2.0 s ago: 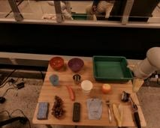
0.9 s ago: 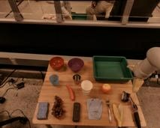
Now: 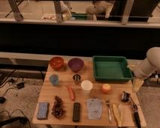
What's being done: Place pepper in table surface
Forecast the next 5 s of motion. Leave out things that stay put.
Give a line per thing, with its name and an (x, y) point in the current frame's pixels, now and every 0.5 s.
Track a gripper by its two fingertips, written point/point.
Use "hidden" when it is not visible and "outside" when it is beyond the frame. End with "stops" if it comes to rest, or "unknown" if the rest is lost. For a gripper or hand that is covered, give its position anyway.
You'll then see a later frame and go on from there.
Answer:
robot's right gripper: (133, 90)/(127, 68) (133, 90)/(127, 68) (133, 90)/(127, 68) (132, 90)/(125, 69) (129, 90)/(119, 69) (125, 90)/(114, 69) (119, 93)/(106, 72) (114, 94)/(99, 74) (108, 97)/(92, 77) (105, 101)/(87, 83) (97, 102)/(78, 85)

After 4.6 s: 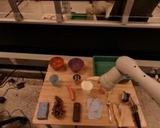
robot's right gripper: (104, 101)/(86, 83) (96, 102)/(77, 85) (91, 105)/(72, 88) (85, 104)/(66, 88) (81, 101)/(63, 86) (80, 100)/(62, 85) (78, 100)/(62, 85) (78, 101)/(61, 85) (78, 101)/(61, 86) (74, 100)/(56, 86) (76, 99)/(58, 87)

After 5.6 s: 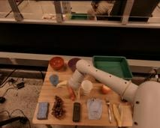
red chili pepper: (71, 93) (71, 93) (71, 93) (71, 93) (71, 93) (71, 93) (71, 93) (71, 93) (70, 92) (68, 91) (68, 91)
robot's right gripper: (76, 99)/(57, 89) (75, 98)/(56, 89) (74, 98)/(56, 89) (75, 98)/(57, 89) (75, 98)/(57, 90) (76, 98)/(56, 91) (77, 98)/(57, 93) (76, 99)/(57, 94) (72, 99)/(61, 96) (72, 99)/(61, 95) (71, 98)/(60, 94)

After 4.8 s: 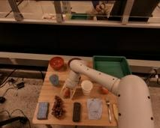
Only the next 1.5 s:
robot's right gripper: (71, 98)/(60, 94) (71, 97)/(59, 94) (67, 95)/(61, 94) (64, 94)/(63, 94)

